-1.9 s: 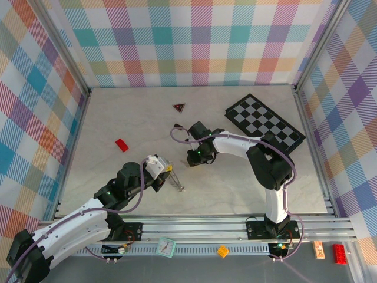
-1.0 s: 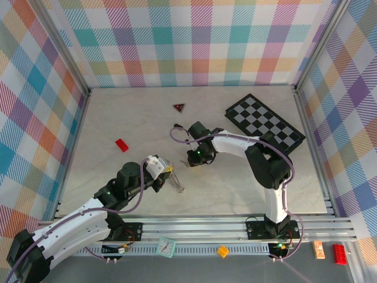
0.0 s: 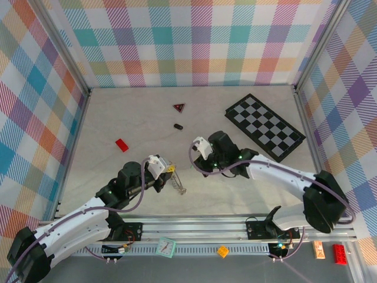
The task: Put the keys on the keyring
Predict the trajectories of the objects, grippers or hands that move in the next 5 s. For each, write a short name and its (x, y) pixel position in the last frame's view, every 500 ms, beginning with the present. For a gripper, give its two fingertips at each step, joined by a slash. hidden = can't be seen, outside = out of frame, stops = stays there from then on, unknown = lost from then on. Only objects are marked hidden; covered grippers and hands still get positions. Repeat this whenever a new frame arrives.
large metal keyring disc: (176, 179) (179, 179) (179, 179) (180, 180) (179, 179) (180, 178) (180, 177) (184, 177) (191, 178) stops
robot's left gripper: (174, 167)/(174, 167) (177, 168)/(177, 168) (178, 169)/(178, 169) (178, 170)/(178, 170) (178, 170)/(178, 170) (177, 169)/(177, 169) (178, 168)/(178, 168) (182, 167)/(182, 167) (189, 167)/(189, 167) (190, 170)/(190, 170) (190, 170)/(190, 170)
robot's right gripper: (194, 163)/(194, 163) (188, 168)/(188, 168) (185, 172)/(185, 172) (182, 171)/(182, 171) (182, 168)/(182, 168) (182, 167)/(182, 167) (182, 168)/(185, 166) (191, 168)/(194, 159) (192, 171)/(193, 163) (192, 172)/(193, 167) (192, 172)/(192, 172)

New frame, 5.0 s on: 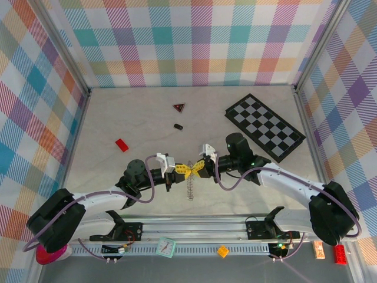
robot's left gripper: (190, 170)/(190, 170) (191, 168)/(192, 172) (189, 173)/(191, 178) (191, 179)/(191, 179) (191, 177)/(191, 177) (191, 177)/(191, 177) (191, 176)/(191, 179) (191, 178)/(192, 179) (192, 179)/(192, 179) (192, 179)/(192, 179) (190, 175)/(191, 181)
robot's right gripper: (192, 172)/(192, 172) (193, 173)/(193, 173) (193, 177)/(193, 177) (192, 178)/(192, 178) (197, 182)/(199, 173) (194, 177)/(195, 172) (193, 176)/(193, 176) (192, 178)/(192, 178) (197, 182)/(198, 174) (194, 180)/(195, 174) (194, 179)/(194, 179)

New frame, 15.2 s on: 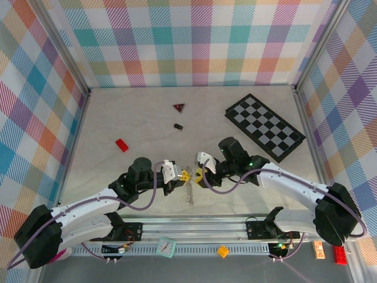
large metal keyring disc: (189, 186) (190, 183) (188, 179) (188, 180) (191, 181) (192, 181) (190, 181) (194, 183) (190, 182) (196, 180) (174, 177)
robot's left gripper: (190, 177)/(190, 177) (190, 174)/(190, 174) (191, 171)/(191, 171) (191, 170)/(191, 170) (190, 171)/(190, 171) (190, 171)/(190, 171) (190, 171)/(190, 171) (190, 173)/(190, 173) (190, 172)/(190, 172) (183, 163)/(188, 172) (137, 142)/(151, 147)
robot's right gripper: (195, 182)/(196, 175) (195, 187)/(196, 180) (192, 182)/(194, 174) (191, 176)/(191, 174) (195, 176)/(195, 176) (193, 182)/(195, 174) (190, 176)/(191, 172) (195, 173)/(195, 173) (196, 172)/(196, 171) (201, 167)/(202, 167) (175, 165)/(175, 165)

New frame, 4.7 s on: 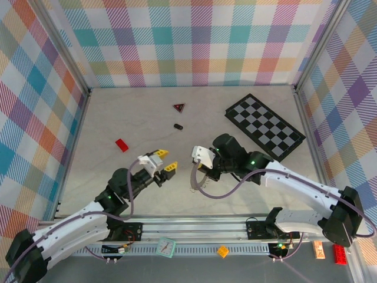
large metal keyring disc: (199, 179) (158, 176) (176, 185) (185, 188) (187, 187) (187, 188) (187, 188) (188, 188) (191, 186) (194, 184) (194, 184)
robot's left gripper: (169, 153)/(177, 162) (121, 142)/(137, 143) (120, 144)/(136, 144) (128, 145)/(143, 145) (133, 148)/(149, 148) (130, 150)/(147, 147) (131, 151)/(148, 148) (131, 151)/(148, 148) (132, 153)/(149, 149) (147, 156)/(161, 154) (169, 172)/(177, 169)
robot's right gripper: (198, 166)/(198, 165) (171, 165)/(171, 165) (201, 182)/(201, 182) (216, 182)/(216, 175) (200, 175)/(206, 170) (190, 196)/(199, 197) (191, 202)/(196, 204) (194, 203)/(194, 203) (208, 194)/(208, 194) (207, 177)/(214, 177) (215, 173)/(222, 173)

